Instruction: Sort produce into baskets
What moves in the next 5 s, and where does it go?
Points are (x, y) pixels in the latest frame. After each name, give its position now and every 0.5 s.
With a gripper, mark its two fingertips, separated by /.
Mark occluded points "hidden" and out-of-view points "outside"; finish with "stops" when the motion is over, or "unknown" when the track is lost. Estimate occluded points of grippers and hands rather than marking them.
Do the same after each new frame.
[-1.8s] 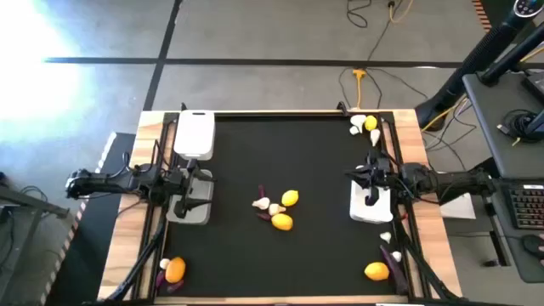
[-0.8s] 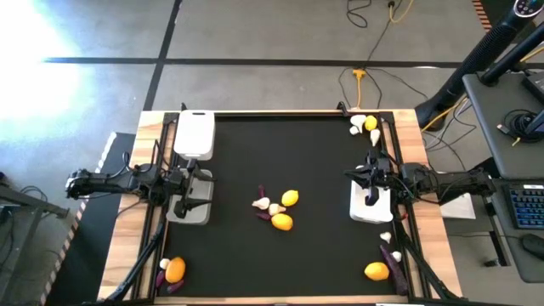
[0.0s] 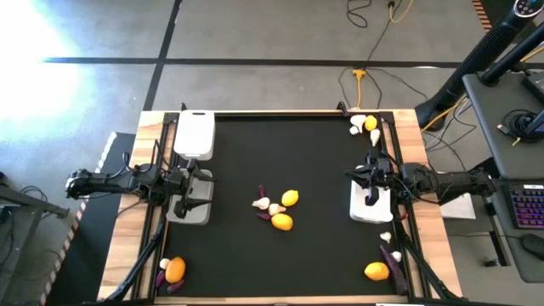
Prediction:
small purple eggplant: (261, 192) (261, 192) (261, 192) hidden (261, 192) hidden hidden hidden hidden hidden (196, 197)
left gripper: (216, 180)/(212, 201) (206, 173)/(207, 183) (214, 162)/(214, 175) (245, 178)/(239, 193) (269, 195)/(257, 201) (272, 196)/(259, 197) (268, 194)/(259, 195) (264, 191)/(258, 194) (212, 201)/(207, 204) (205, 199)/(197, 202) (215, 196)/(204, 205)
right gripper: (344, 173)/(344, 175) (344, 173)/(344, 175) (344, 173)/(344, 175) (344, 173)/(344, 175) (344, 173)/(344, 175) (344, 173)/(344, 175) (344, 173)/(344, 175) (344, 173)/(344, 175) (344, 172)/(344, 175) (347, 168)/(347, 171) (355, 160)/(356, 163)

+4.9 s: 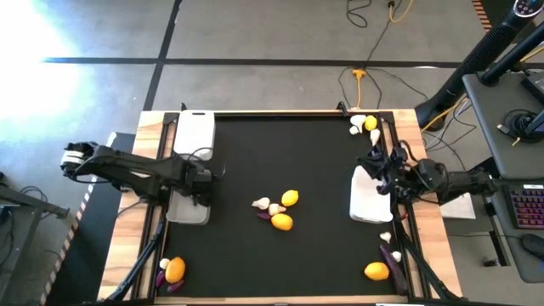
small purple eggplant: (264, 216) (264, 216) (264, 216) (264, 216) hidden hidden hidden (190, 210) stops
orange mango: (175, 269) (175, 269) (175, 269) (175, 269) (175, 269) (175, 269) (175, 269) (175, 269) (175, 269) (177, 270) (198, 262)
left gripper: (207, 195)/(194, 203) (250, 202)/(243, 214) (267, 209)/(260, 222) (267, 212)/(263, 219) (230, 204)/(226, 210) (196, 199)/(192, 205) (198, 203)/(191, 212) (195, 226)/(182, 237) (189, 267)/(171, 273) (189, 271)/(168, 274) (207, 260)/(190, 266)
right gripper: (356, 159)/(357, 162) (350, 164)/(350, 167) (352, 165)/(352, 167) (352, 165)/(352, 167) (351, 165)/(351, 167) (343, 168)/(343, 171) (340, 163)/(339, 170) (341, 154)/(340, 166) (341, 155)/(339, 170) (340, 163)/(340, 180) (341, 171)/(343, 188)

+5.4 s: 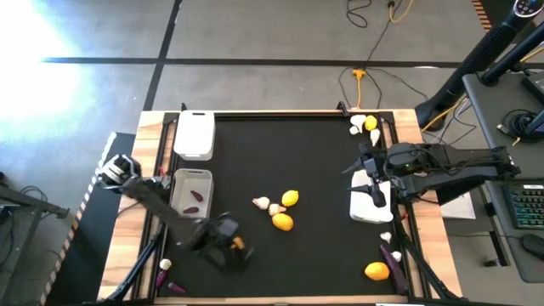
orange mango: (236, 244) hidden hidden hidden (268, 167) hidden hidden (196, 133) (199, 135) stops
left gripper: (242, 238)/(231, 252) (277, 189)/(260, 196) (277, 181)/(260, 188) (276, 174)/(260, 180) (269, 165)/(253, 170) (235, 146)/(219, 151) (211, 133)/(194, 137) (207, 130)/(187, 135) (214, 134)/(191, 138) (232, 154)/(214, 161) (260, 196)/(252, 210)
right gripper: (342, 173)/(344, 190) (337, 175)/(340, 192) (334, 174)/(338, 191) (332, 173)/(335, 191) (329, 172)/(332, 190) (326, 169)/(328, 186) (324, 167)/(324, 184) (323, 164)/(322, 181) (324, 158)/(323, 176) (318, 162)/(319, 180) (297, 181)/(300, 198)

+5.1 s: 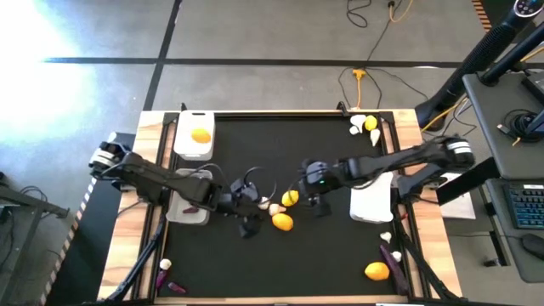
yellow lemon: (290, 198) (288, 197) (286, 197) (259, 167) (250, 160) (248, 159) (244, 158) (234, 157) (230, 156) (230, 151) (229, 147)
left gripper: (266, 204)/(259, 220) (254, 197)/(249, 214) (241, 189)/(238, 207) (220, 171)/(225, 186) (223, 158)/(227, 174) (236, 150)/(233, 165) (248, 151)/(234, 162) (243, 154)/(228, 161) (238, 153)/(225, 159) (237, 148)/(225, 155) (235, 142)/(225, 152)
right gripper: (292, 185)/(297, 201) (287, 188)/(293, 202) (282, 191)/(290, 202) (257, 161)/(261, 173) (254, 153)/(258, 168) (263, 161)/(267, 178) (275, 181)/(281, 198) (279, 179)/(285, 195) (283, 166)/(288, 183) stops

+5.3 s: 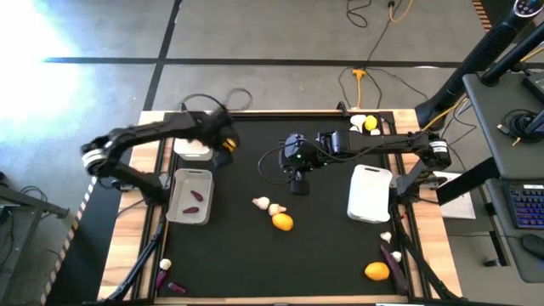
yellow lemon: (229, 144) hidden hidden hidden (194, 147) stops
orange mango: (282, 222) (282, 222) (282, 222) (282, 222) (282, 222) (282, 222) (282, 223) hidden hidden (192, 131) (191, 128)
left gripper: (235, 139)/(225, 150) (224, 139)/(213, 151) (213, 139)/(201, 151) (235, 170)/(234, 191) (271, 200)/(262, 217) (286, 214)/(275, 229) (288, 216)/(277, 230) (261, 187)/(249, 199) (215, 138)/(200, 147) (201, 128)/(184, 132) (204, 124)/(181, 126)
right gripper: (283, 164)/(288, 181) (284, 171)/(290, 188) (286, 178)/(292, 195) (292, 207)/(300, 223) (312, 233)/(323, 247) (321, 246)/(334, 260) (324, 251)/(338, 264) (318, 237)/(330, 251) (306, 209)/(313, 225) (301, 199)/(308, 215) (305, 197)/(313, 213)

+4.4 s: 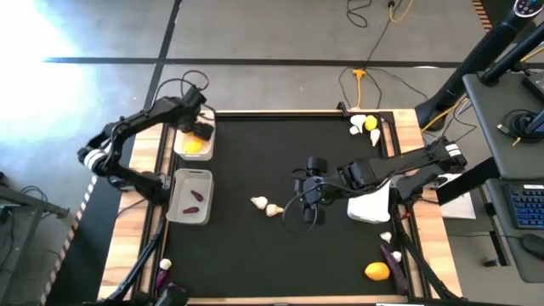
orange mango: (377, 271) (377, 271) (377, 271) hidden hidden hidden hidden (274, 184) (273, 185) (273, 186) (272, 190)
left gripper: (201, 128)/(184, 133) (203, 125)/(182, 127) (211, 127)/(191, 133) (229, 177)/(226, 192) (235, 200)/(239, 218) (233, 197)/(236, 216) (231, 189)/(234, 208) (238, 176)/(240, 194) (256, 173)/(251, 190) (277, 177)/(264, 191) (279, 185)/(264, 196)
right gripper: (300, 199)/(307, 215) (304, 197)/(312, 214) (319, 222)/(330, 237) (352, 263)/(369, 275) (366, 268)/(383, 278) (353, 268)/(368, 279) (308, 215)/(318, 229) (275, 177)/(282, 193) (284, 180)/(290, 196) (304, 188)/(310, 204) (307, 195)/(314, 211)

